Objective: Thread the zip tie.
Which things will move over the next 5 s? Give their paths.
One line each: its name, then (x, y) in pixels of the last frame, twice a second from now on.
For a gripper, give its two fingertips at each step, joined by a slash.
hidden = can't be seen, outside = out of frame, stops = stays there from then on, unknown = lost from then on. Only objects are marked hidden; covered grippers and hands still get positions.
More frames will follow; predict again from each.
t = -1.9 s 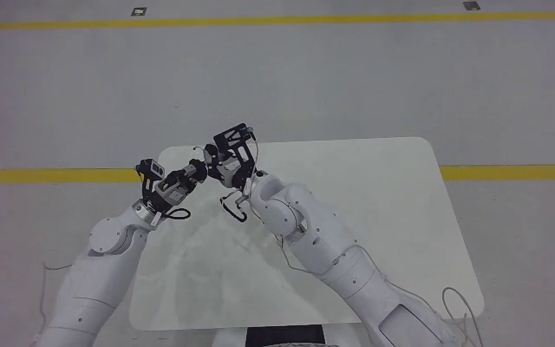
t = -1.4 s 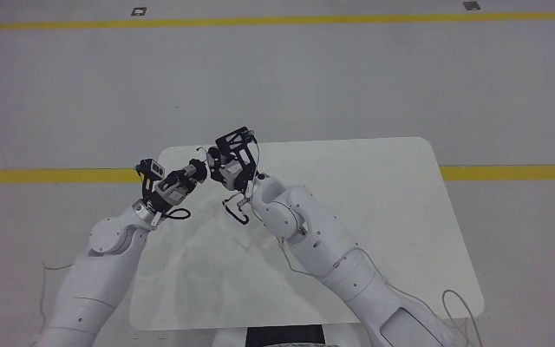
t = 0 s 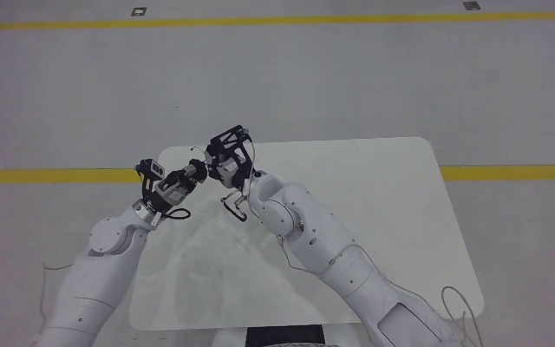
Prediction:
thin black cord: (202, 151) (201, 151) (199, 152) (201, 152) (199, 148) (188, 143) (182, 143) (176, 142) (179, 144) stops
thin needle: (203, 162) (203, 162) (202, 162) (202, 162) (198, 159) (190, 155) (187, 156) stops
robot's left gripper: (203, 163)/(203, 163) (203, 163)/(203, 163) (203, 163)/(203, 163) (203, 163)/(203, 163) (203, 163)/(203, 163) (184, 156)/(184, 156) (180, 155)/(179, 155) (183, 159)/(182, 159) (187, 162)/(186, 162) stops
robot's right gripper: (205, 153)/(206, 152) (194, 160)/(215, 147) (200, 155)/(204, 152) (205, 153)/(205, 152) (203, 166)/(240, 145) (206, 173)/(248, 139) (205, 181)/(245, 144) (197, 186)/(235, 145) (191, 179)/(222, 145) (194, 169)/(206, 155) (192, 165)/(200, 155)

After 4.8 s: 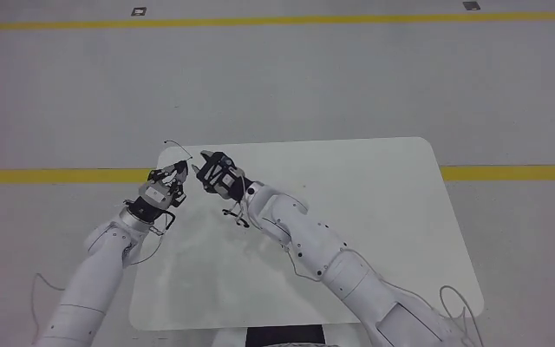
thin black cord: (180, 146) (180, 146) (182, 150) (193, 158) (203, 163) (207, 165) (206, 168) (199, 173) (202, 174) (204, 174) (206, 175)
thin needle: (186, 160) (186, 160) (186, 160) (187, 160) (187, 160) (187, 160) (188, 160) (188, 160) (193, 161) (197, 162) (201, 163)
robot's left gripper: (187, 162)/(186, 162) (187, 162)/(186, 162) (187, 162)/(186, 162) (187, 162)/(186, 162) (187, 162)/(186, 162) (187, 162)/(186, 162) (187, 162)/(186, 162) (187, 162)/(186, 162) (187, 162)/(186, 162) (191, 164)/(191, 164) (198, 168)/(198, 167)
robot's right gripper: (192, 167)/(203, 155) (190, 165)/(198, 155) (196, 160)/(196, 160) (208, 164)/(208, 163) (218, 168)/(218, 168) (221, 169)/(222, 169) (224, 170)/(224, 170) (228, 172)/(234, 166) (229, 183)/(268, 150) (247, 172)/(290, 147) (266, 159)/(312, 140)

